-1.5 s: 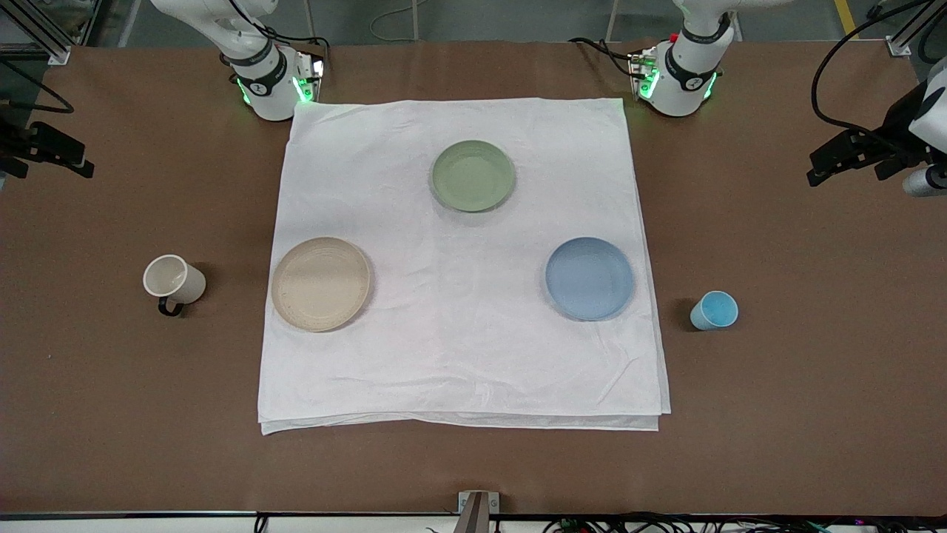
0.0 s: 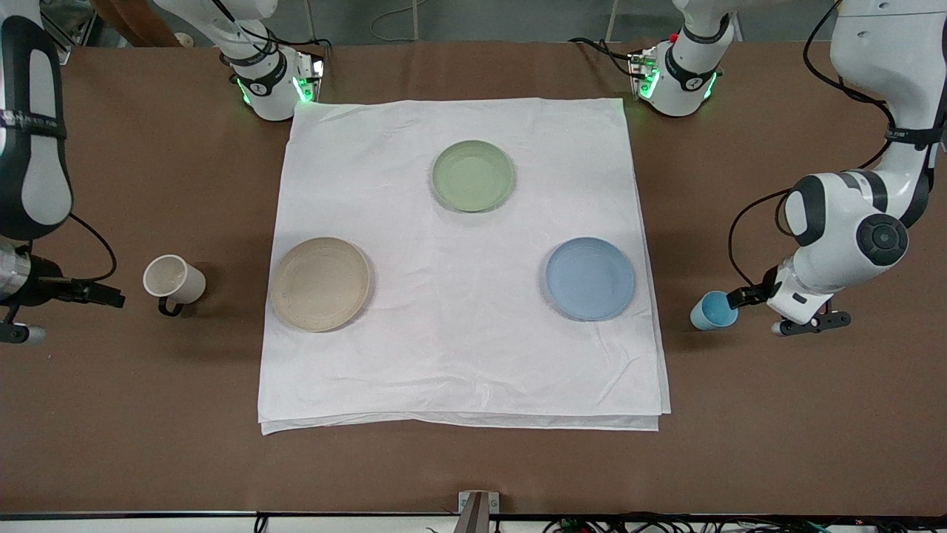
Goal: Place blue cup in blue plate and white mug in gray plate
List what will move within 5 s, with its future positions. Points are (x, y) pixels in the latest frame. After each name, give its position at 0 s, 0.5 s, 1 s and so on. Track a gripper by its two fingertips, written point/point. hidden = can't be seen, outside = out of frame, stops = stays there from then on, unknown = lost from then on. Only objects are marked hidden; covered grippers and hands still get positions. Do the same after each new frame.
white mug with black handle: (175, 281) (175, 281) (175, 281) (184, 281) (231, 276) (267, 273) (286, 272) (304, 271) stops
blue cup: (713, 311) (698, 306) (684, 301) (664, 295) (624, 285) (599, 278) stops
robot's left gripper: (732, 306)/(767, 300) (723, 306)/(741, 303) (728, 313)/(730, 313) (664, 290)/(666, 290) (615, 274)/(619, 274) (616, 283)/(647, 276) (721, 285)/(768, 268) (832, 222)/(891, 209) (831, 171)/(894, 162) (802, 170)/(865, 164) (795, 178)/(857, 173)
robot's right gripper: (73, 297)/(120, 302) (133, 309)/(173, 314) (146, 307)/(176, 310) (160, 303)/(168, 304) (195, 304)/(204, 304) (275, 296)/(283, 297) (303, 291)/(311, 292) (290, 290)/(311, 294) (231, 287)/(275, 292) (110, 265)/(162, 266) (73, 257)/(128, 260)

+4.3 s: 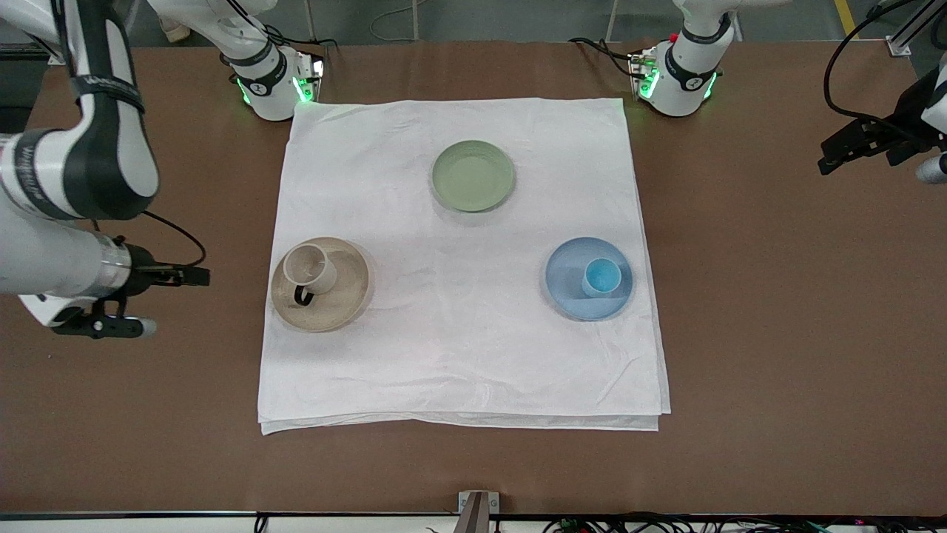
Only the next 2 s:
robot's left gripper: (821, 169)/(884, 161) (797, 177)/(860, 172) stops
robot's right gripper: (153, 276)/(203, 278) (82, 257)/(136, 260) (75, 254)/(129, 258) (61, 220)/(117, 223) (46, 165)/(104, 166)

